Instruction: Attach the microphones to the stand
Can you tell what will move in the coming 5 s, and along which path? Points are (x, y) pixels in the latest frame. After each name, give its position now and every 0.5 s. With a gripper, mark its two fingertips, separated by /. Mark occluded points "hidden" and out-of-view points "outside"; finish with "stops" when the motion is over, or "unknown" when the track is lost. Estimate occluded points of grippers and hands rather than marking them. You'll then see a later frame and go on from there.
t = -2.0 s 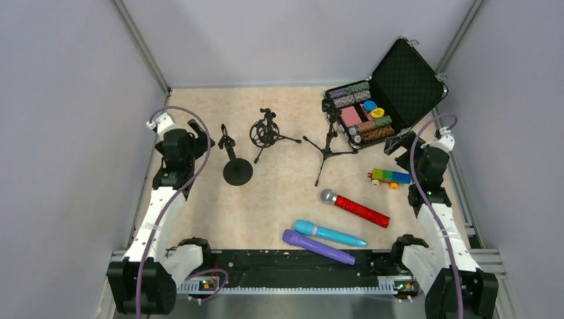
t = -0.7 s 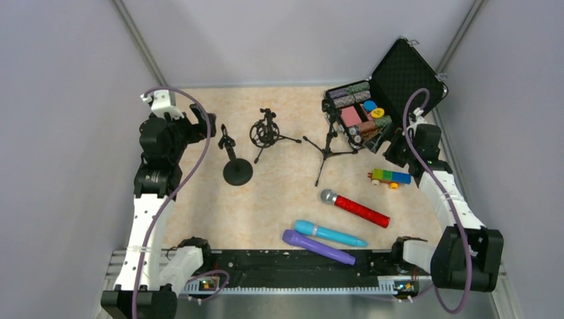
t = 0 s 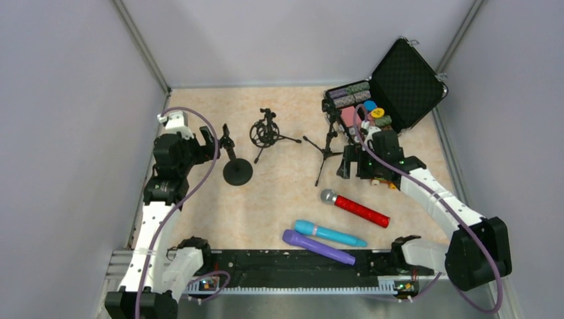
red microphone: (354, 208) (354, 208) (354, 208) (355, 209) (347, 212) (336, 210) (328, 207) (321, 204) stops
robot's left gripper: (192, 146)/(217, 141) (184, 141)/(211, 137) (175, 146)/(203, 140) (170, 148)/(198, 141) (169, 149)/(197, 141) (169, 149)/(197, 142) (169, 149)/(197, 142) (171, 149)/(199, 142) stops
robot's right gripper: (338, 173)/(360, 172) (337, 182)/(360, 179) (329, 195)/(353, 191) (327, 204)/(351, 199) (331, 207)/(341, 203) (315, 196)/(323, 190) (298, 202)/(309, 186) (295, 194)/(309, 175) (304, 200)/(316, 179) (307, 213)/(316, 194) (312, 213)/(318, 200)

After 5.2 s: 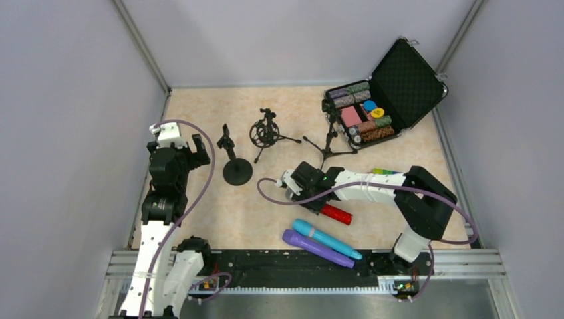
red microphone: (318, 206) (314, 203) (304, 190) (301, 162) (325, 147) (327, 147) (325, 150) (324, 154) (323, 158) stops
robot's left gripper: (174, 149)/(202, 144) (174, 149)/(202, 144) (174, 149)/(202, 144) (175, 149)/(203, 144) (180, 147)/(207, 142) (189, 126)/(215, 124) (209, 113)/(231, 109) (243, 105)/(265, 102) (256, 111)/(281, 113) (259, 120)/(277, 122) (266, 120)/(271, 120)
robot's right gripper: (312, 210)/(316, 201) (308, 207)/(312, 199) (297, 196)/(301, 188) (293, 164)/(299, 155) (319, 148)/(329, 141) (319, 146)/(328, 140) (316, 147)/(325, 142) (315, 153)/(323, 148) (315, 157)/(323, 152) stops

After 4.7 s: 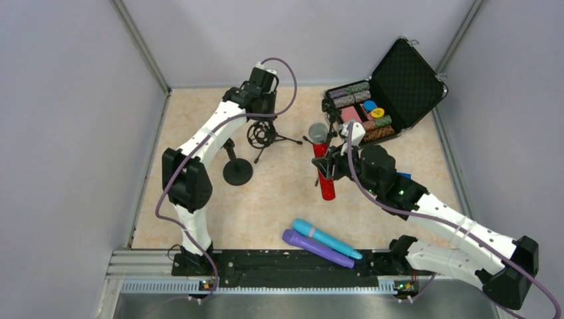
red microphone: (323, 160) (323, 160) (323, 160) (323, 160) (324, 159) (326, 157) (326, 157) (318, 158) (298, 144) (283, 127) (273, 115)
black tripod stand with ring shock mount: (267, 135) (269, 138) (277, 145) (282, 152) stops
robot's left gripper: (265, 118)/(270, 119) (267, 122)/(272, 122) (277, 129)/(281, 129) (284, 136)/(289, 137) (282, 135)/(299, 140) (283, 119)/(304, 126) (266, 95)/(295, 105) (231, 97)/(254, 94) (203, 116)/(220, 105) (190, 129)/(211, 119) (191, 140)/(213, 131)
robot's right gripper: (314, 158)/(323, 154) (314, 159)/(323, 154) (314, 159)/(323, 154) (314, 159)/(323, 154) (316, 158)/(324, 153) (317, 156)/(325, 151) (317, 155)/(326, 150) (310, 156)/(318, 151) (289, 143)/(297, 138) (271, 128)/(277, 122) (265, 113)/(271, 105)

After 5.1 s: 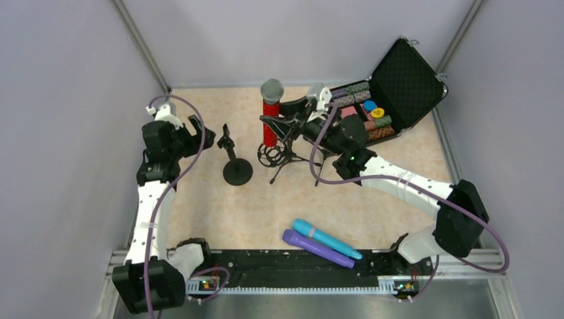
red microphone: (271, 112) (266, 123) (266, 130) (266, 131) (265, 131) (265, 132) (264, 134) (263, 133) (263, 133) (264, 139) (265, 140)
robot's right gripper: (261, 115)/(267, 105) (257, 126)/(261, 116) (257, 135)/(261, 124) (257, 134)/(261, 124) (257, 133)/(262, 123) (256, 135)/(261, 125) (256, 137)/(260, 126) (255, 136)/(259, 126) (254, 135)/(259, 125) (257, 144)/(263, 135) (259, 145)/(264, 137)

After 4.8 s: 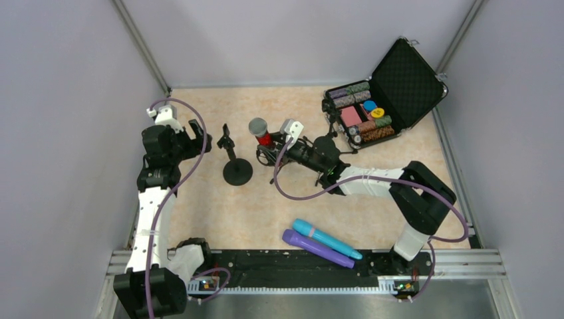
robot's left gripper: (187, 143)/(210, 136) (187, 143)/(209, 136) (186, 143)/(209, 136) (182, 115)/(205, 107) (226, 93)/(247, 92) (274, 99)/(295, 106) (285, 122)/(303, 135) (281, 132)/(295, 144) (282, 135)/(290, 142) stops
robot's right gripper: (258, 145)/(264, 136) (257, 152)/(267, 135) (256, 152)/(271, 128) (265, 143)/(281, 116) (272, 143)/(290, 117) (281, 139)/(300, 116) (303, 141)/(321, 121) (309, 155)/(326, 138) (309, 154)/(327, 138) (304, 162)/(319, 146) (295, 166)/(308, 150)

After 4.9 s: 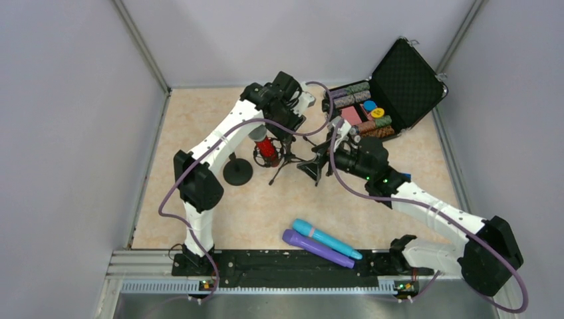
red microphone: (264, 145) (263, 145) (262, 145) (261, 144) (261, 143) (260, 140) (259, 140) (258, 138) (259, 135) (258, 130) (253, 119)
black tripod stand with ring shock mount: (277, 154) (275, 155) (274, 155) (274, 155) (275, 154) (274, 153) (273, 151) (272, 149) (271, 145) (269, 137) (266, 125)
robot's left gripper: (280, 136)/(287, 143) (279, 137)/(286, 144) (278, 136)/(286, 143) (278, 136)/(286, 143) (280, 133)/(288, 141) (280, 129)/(288, 137) (278, 126)/(286, 133) (277, 125)/(285, 132) (274, 121)/(282, 128) (268, 108)/(277, 115) (258, 95)/(269, 100)
robot's right gripper: (297, 165)/(310, 150) (290, 168)/(304, 155) (287, 165)/(298, 155) (286, 160)/(293, 155) (286, 156)/(290, 153) (286, 156)/(289, 154) (285, 155)/(288, 153) (275, 162)/(288, 148) (275, 162)/(289, 145) (282, 169)/(295, 152) (284, 179)/(296, 163)

